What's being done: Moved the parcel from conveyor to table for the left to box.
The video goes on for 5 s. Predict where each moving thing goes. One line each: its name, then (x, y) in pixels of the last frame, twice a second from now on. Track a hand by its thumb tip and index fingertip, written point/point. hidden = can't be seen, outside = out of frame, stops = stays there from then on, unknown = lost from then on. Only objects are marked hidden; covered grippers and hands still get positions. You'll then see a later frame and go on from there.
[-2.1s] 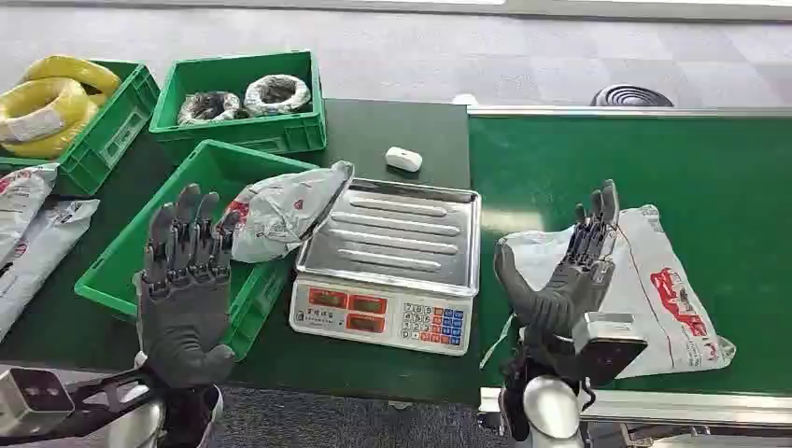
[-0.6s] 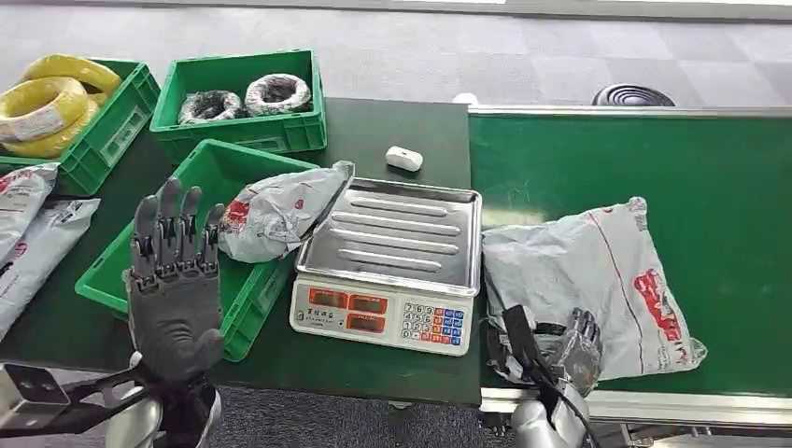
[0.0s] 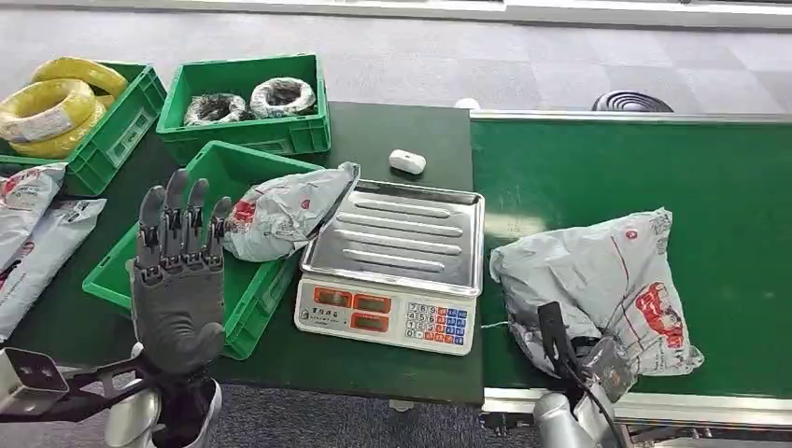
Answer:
large grey mailer parcel: (594, 297) (577, 290) (578, 215) (565, 111) (460, 96) (390, 113) (369, 155) (359, 201) (363, 210) (369, 229) (371, 249)
left robot hand: (218, 329)/(225, 198) (219, 330)/(225, 199) (224, 331)/(228, 201) (231, 330)/(235, 202) (232, 328)/(239, 201) (235, 325)/(245, 200) (237, 327)/(247, 202) (238, 330)/(247, 206) (249, 316)/(242, 207) (253, 306)/(236, 211) (253, 306)/(236, 215)
right robot hand: (569, 340)/(604, 334) (562, 330)/(593, 324) (574, 287)/(629, 271) (587, 227)/(674, 190) (508, 190)/(572, 155) (455, 195)/(502, 152) (432, 202)/(497, 140) (414, 207)/(505, 123) (421, 218)/(506, 137) (453, 237)/(508, 174) (499, 247)/(513, 204)

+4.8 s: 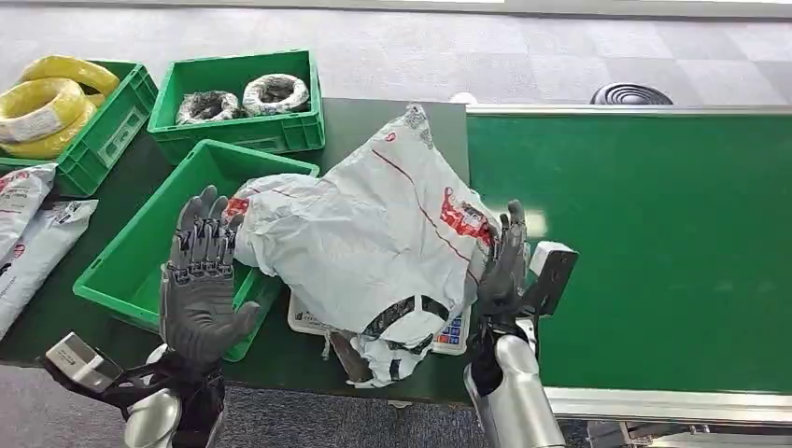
large grey mailer parcel: (371, 248) (371, 250) (361, 265) (364, 267) (361, 287) (366, 302) (391, 319) (415, 336) (439, 353) (433, 341) (426, 329)
left robot hand: (255, 306)/(238, 215) (250, 307)/(233, 215) (249, 314)/(225, 218) (264, 301)/(226, 212) (266, 293)/(219, 213) (275, 285)/(217, 204) (314, 293)/(282, 222) (354, 301)/(347, 240) (394, 309)/(412, 257) (382, 294)/(390, 252) (371, 278)/(368, 246)
right robot hand: (476, 254)/(515, 202) (532, 238)/(511, 208) (559, 210)/(519, 172) (723, 327)/(782, 188) (760, 403)/(790, 316) (790, 423)/(790, 353) (788, 409)/(790, 347) (786, 395)/(790, 340) (785, 381)/(790, 334) (771, 375)/(790, 331) (757, 369)/(790, 327)

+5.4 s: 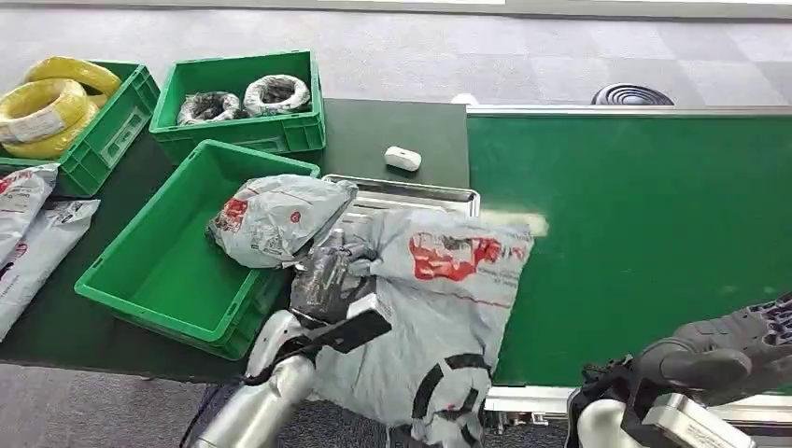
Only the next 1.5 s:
large grey mailer parcel: (421, 319) (354, 246) (287, 172) (229, 148)
small crumpled grey parcel: (280, 220) (269, 236) (258, 251) (250, 260)
left robot hand: (361, 266)/(350, 241) (287, 205)/(268, 183) (213, 144)/(186, 125) (161, 125)/(134, 113)
right robot hand: (746, 364)/(790, 324) (734, 354)/(790, 309) (722, 344)/(790, 293) (713, 337)/(788, 263)

